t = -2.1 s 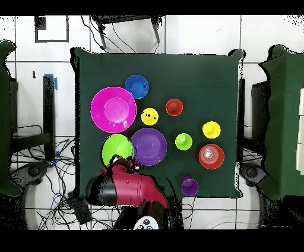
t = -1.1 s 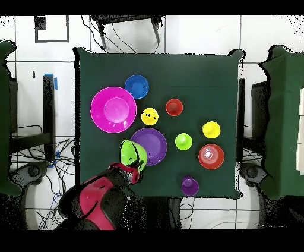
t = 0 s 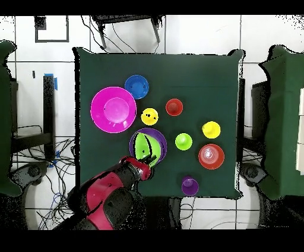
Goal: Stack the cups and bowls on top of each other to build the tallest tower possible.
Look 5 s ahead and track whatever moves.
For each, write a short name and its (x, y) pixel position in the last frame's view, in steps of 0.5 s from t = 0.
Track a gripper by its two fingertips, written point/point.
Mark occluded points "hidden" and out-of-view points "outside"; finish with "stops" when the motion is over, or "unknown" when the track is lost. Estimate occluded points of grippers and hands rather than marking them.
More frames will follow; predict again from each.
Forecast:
green bowl: (147, 149) (149, 148) (153, 146) (156, 142) (155, 139) (155, 136) (157, 135) (156, 135) (150, 135) stops
gripper: (154, 156)/(154, 156) (154, 155)/(154, 155) (157, 153)/(157, 153) (160, 150)/(160, 150) (157, 147)/(157, 147) (156, 144)/(156, 144) (158, 144)/(158, 144) (156, 144)/(156, 144) (150, 144)/(150, 144) stops

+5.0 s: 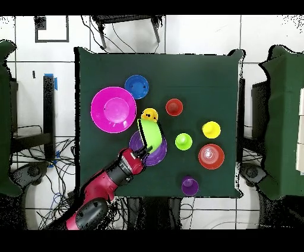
green bowl: (151, 136) (151, 136) (155, 137) (159, 139) (161, 138) (165, 140) (164, 140) (161, 139) stops
gripper: (151, 146)/(151, 146) (151, 146)/(151, 146) (155, 148)/(155, 148) (158, 150)/(158, 150) (161, 150)/(161, 150) (164, 153)/(164, 153) (163, 154)/(163, 154) (160, 152)/(160, 152) stops

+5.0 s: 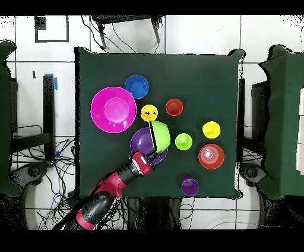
green bowl: (160, 137) (157, 137) (156, 138) (156, 137) (155, 142) (152, 151) (149, 148) stops
gripper: (160, 150)/(160, 150) (156, 151)/(156, 151) (155, 152)/(155, 152) (155, 152)/(155, 152) (156, 152)/(156, 152) (153, 148)/(158, 156) (153, 148)/(158, 156) (152, 142)/(158, 150) (150, 133)/(157, 140) (155, 134)/(162, 141) (159, 133)/(166, 140)

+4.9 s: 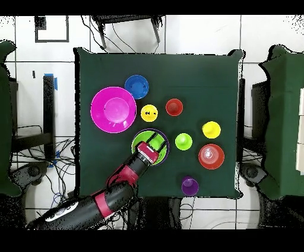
gripper: (159, 134)/(166, 140) (157, 133)/(165, 138) (154, 133)/(162, 139) (154, 134)/(162, 139) (158, 138)/(165, 143) (158, 143)/(165, 148) (153, 145)/(160, 149) (150, 145)/(158, 149) (150, 144)/(157, 148) (150, 143)/(158, 147) (153, 146)/(161, 150)

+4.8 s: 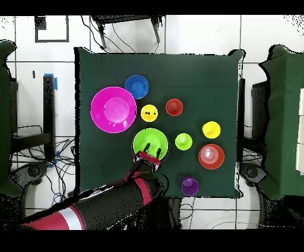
gripper: (151, 144)/(158, 148) (154, 147)/(162, 151) (156, 149)/(164, 153) (156, 150)/(164, 154) (154, 150)/(162, 153) (154, 150)/(162, 154) (154, 150)/(162, 154) (153, 150)/(161, 153) (155, 151)/(164, 154) (160, 153)/(168, 157) (164, 154)/(168, 156)

